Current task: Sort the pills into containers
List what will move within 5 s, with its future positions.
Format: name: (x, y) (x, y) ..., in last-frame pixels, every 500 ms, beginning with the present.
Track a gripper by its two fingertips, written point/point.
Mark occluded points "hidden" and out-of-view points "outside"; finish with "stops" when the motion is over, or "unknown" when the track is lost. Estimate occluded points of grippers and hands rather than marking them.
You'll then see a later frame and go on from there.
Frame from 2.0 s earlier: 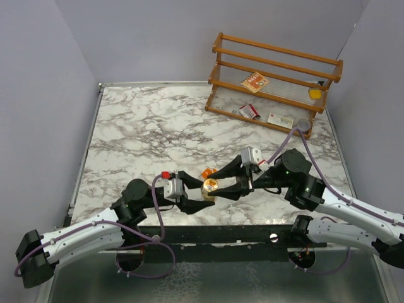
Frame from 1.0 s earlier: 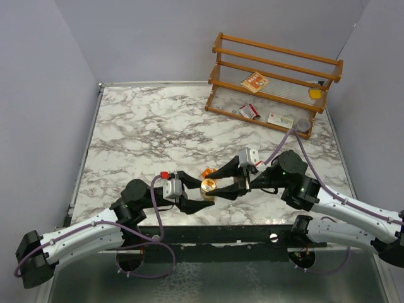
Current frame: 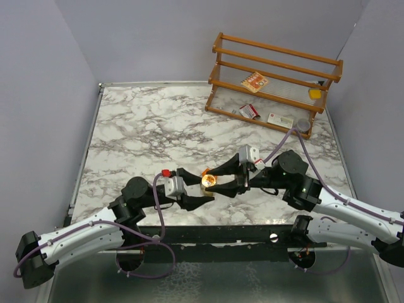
clear pill bottle with gold lid: (208, 184) (207, 173) (205, 162) (204, 156) (203, 152) (201, 148) (202, 146) (204, 145) (208, 147) (208, 146) (216, 168)
robot's left gripper: (212, 182)/(215, 197) (209, 173)/(214, 186) (206, 160)/(214, 171) (202, 154)/(211, 164) (201, 151)/(210, 160) (199, 147)/(209, 156) (199, 145)/(210, 154) (202, 144)/(212, 153) (206, 144)/(216, 154) (207, 144)/(217, 154) (219, 162)/(224, 176)
robot's right gripper: (206, 185)/(206, 173) (203, 173)/(206, 162) (201, 158)/(206, 149) (198, 152)/(205, 144) (199, 149)/(206, 141) (196, 144)/(204, 137) (198, 142)/(206, 135) (201, 141)/(209, 134) (199, 148)/(219, 131) (208, 161)/(225, 138) (223, 166)/(237, 140)

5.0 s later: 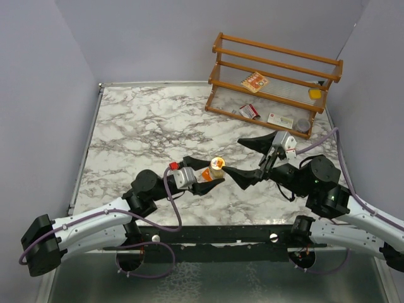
clear pill bottle with gold lid: (217, 168) (218, 182) (220, 181) (221, 181) (221, 181) (221, 181) (221, 181) (221, 180) (221, 177) (217, 171) (211, 165)
robot's left gripper: (219, 163)/(224, 177) (222, 177)/(223, 192) (225, 178)/(226, 193) (225, 177)/(227, 192) (224, 177)/(226, 192) (224, 177)/(226, 192) (224, 177)/(226, 192) (224, 177)/(226, 192) (225, 173)/(227, 188) (216, 166)/(222, 180) (212, 162)/(219, 174)
robot's right gripper: (223, 166)/(237, 140) (222, 185)/(227, 159) (220, 190)/(222, 167) (218, 187)/(219, 170) (217, 190)/(219, 167) (216, 186)/(219, 166) (216, 184)/(218, 168) (215, 181)/(217, 169) (216, 177)/(219, 165) (211, 169)/(215, 158) (205, 163)/(210, 152)

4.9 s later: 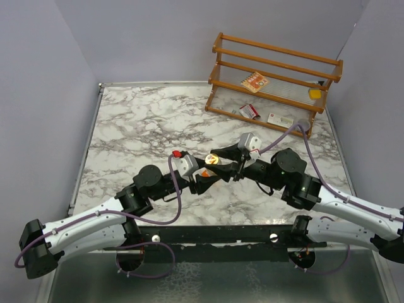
clear pill bottle with gold lid: (211, 165) (211, 164) (210, 163) (208, 159) (218, 160) (223, 159) (226, 159) (224, 165) (222, 169) stops
robot's left gripper: (213, 162)/(220, 174) (210, 161)/(217, 173) (209, 160)/(216, 172) (207, 159)/(214, 170) (211, 154)/(211, 155) (206, 155)/(207, 156) (208, 173)/(214, 188) (215, 168)/(223, 189) (213, 160)/(223, 183) (216, 161)/(225, 183) (222, 167)/(227, 178)
robot's right gripper: (205, 163)/(209, 152) (205, 161)/(210, 151) (204, 159)/(209, 150) (203, 155)/(209, 146) (211, 153)/(219, 146) (216, 156)/(224, 148) (217, 154)/(225, 146) (217, 160)/(224, 151) (216, 163)/(222, 154) (214, 167)/(219, 156) (214, 167)/(218, 156)

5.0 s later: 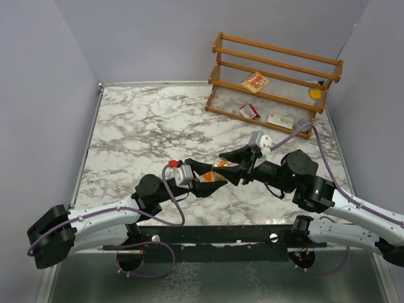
clear pill bottle with gold lid: (219, 170) (218, 169) (215, 165) (213, 164) (211, 161) (210, 161) (209, 160) (208, 160) (208, 160) (211, 157) (219, 149)
robot's left gripper: (222, 166)/(227, 178) (221, 166)/(226, 179) (218, 162)/(224, 174) (214, 160)/(221, 171) (212, 159)/(220, 170) (210, 157)/(218, 168) (211, 158)/(218, 169) (212, 159)/(219, 170) (212, 160)/(219, 170) (211, 159)/(218, 169) (194, 155)/(210, 174)
robot's right gripper: (214, 167)/(218, 157) (213, 167)/(217, 156) (209, 163)/(215, 153) (207, 159)/(213, 150) (206, 158)/(212, 148) (206, 164)/(221, 141) (204, 163)/(217, 142) (204, 160)/(212, 147) (203, 159)/(209, 149) (204, 158)/(210, 148) (204, 149)/(211, 140)

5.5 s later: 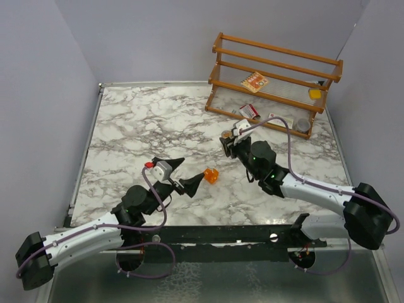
clear pill bottle with gold lid: (227, 141) (228, 144) (230, 148) (232, 151) stops
robot's left gripper: (186, 159)/(204, 173) (182, 161)/(201, 173) (180, 160)/(200, 173) (181, 161)/(200, 173) (180, 160)/(200, 173) (179, 160)/(199, 172) (180, 165)/(198, 174) (184, 172)/(196, 176) (203, 165)/(207, 167) (207, 171)/(207, 172) (209, 172)/(209, 172)
robot's right gripper: (220, 137)/(229, 132) (224, 138)/(232, 134) (225, 142)/(233, 138) (225, 149)/(239, 143) (224, 148)/(243, 140) (237, 143)/(257, 132) (230, 160)/(231, 159) (224, 164)/(224, 163) (223, 165)/(223, 165) stops

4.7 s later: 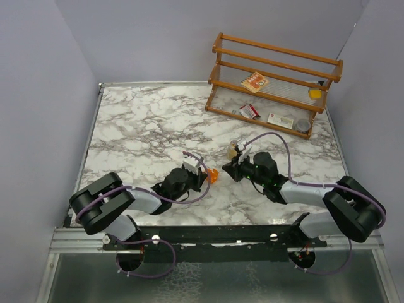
robot's right gripper: (222, 167)/(222, 166) (220, 167)/(221, 167) (219, 169)/(219, 168) (216, 171)/(217, 170) (213, 170)/(214, 169) (214, 163)/(214, 163) (216, 167)/(217, 166) (215, 168)/(215, 167) (212, 171)/(213, 170) (212, 176)/(212, 175) (210, 177)/(210, 177)

